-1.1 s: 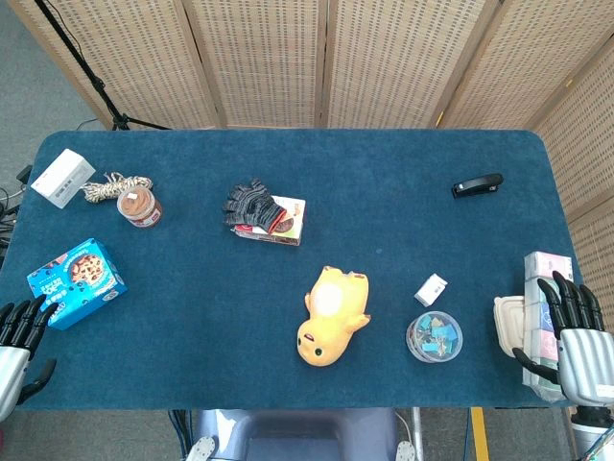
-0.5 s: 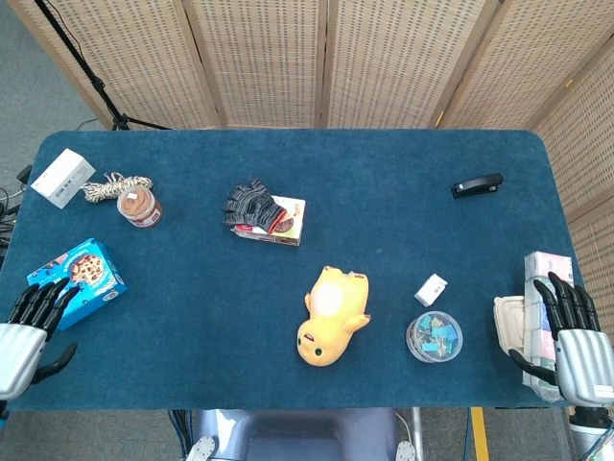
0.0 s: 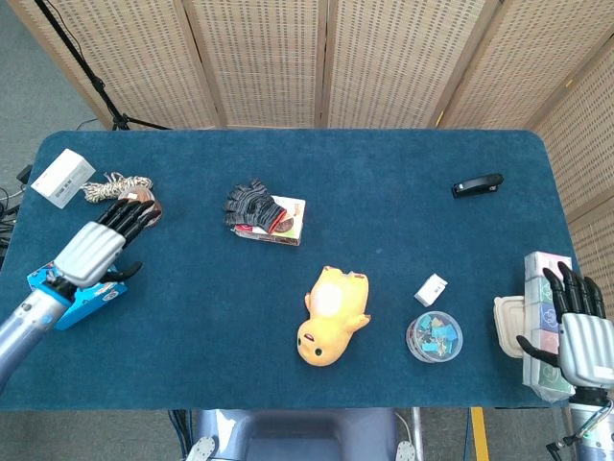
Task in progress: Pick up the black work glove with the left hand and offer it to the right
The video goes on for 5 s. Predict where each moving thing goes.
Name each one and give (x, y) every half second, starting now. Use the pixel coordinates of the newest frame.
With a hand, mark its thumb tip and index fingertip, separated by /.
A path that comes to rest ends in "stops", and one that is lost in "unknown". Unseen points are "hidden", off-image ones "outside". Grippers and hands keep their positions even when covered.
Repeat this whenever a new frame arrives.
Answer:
black knit work glove with red cuff: (253, 206) (253, 206) (253, 206) (259, 205) (260, 202) (254, 204) (258, 213) (272, 241) (274, 237) (292, 251) (301, 253)
red and white snack box: (271, 220) (271, 220) (271, 220) (271, 220) (269, 222) (265, 231) stops
left hand: (141, 263)/(160, 211) (189, 226)/(215, 180) (228, 220)/(252, 178) (247, 221)/(272, 182) (249, 218)/(270, 188) (248, 213)/(261, 194) (249, 221)/(264, 201) (261, 247)/(277, 228) (260, 243)/(278, 223) (279, 256)/(296, 236) (289, 258)/(306, 238)
right hand: (518, 337)/(544, 269) (533, 327)/(562, 262) (533, 324)/(563, 259) (533, 323)/(564, 258) (534, 324)/(566, 259) (529, 327)/(558, 261) (500, 331)/(512, 263) (442, 336)/(425, 269) (394, 334)/(360, 279) (375, 327)/(345, 270) (376, 328)/(348, 271)

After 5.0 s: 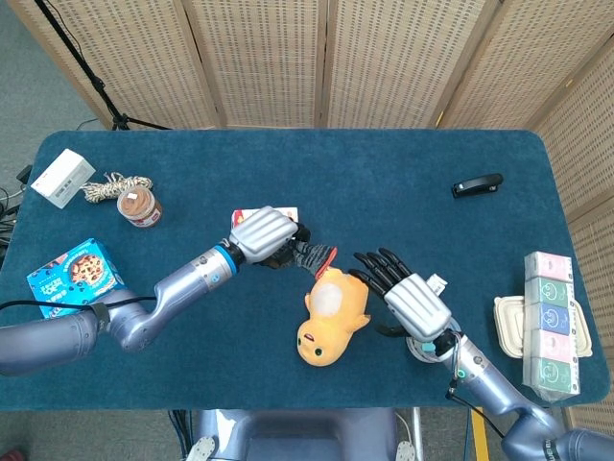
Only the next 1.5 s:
left hand: (289, 258)/(306, 238) (297, 263)/(314, 242) (302, 265)/(319, 245) (303, 267)/(321, 247)
right hand: (376, 328)/(348, 271) (366, 333)/(339, 272) (360, 335)/(333, 274) (362, 333)/(334, 271)

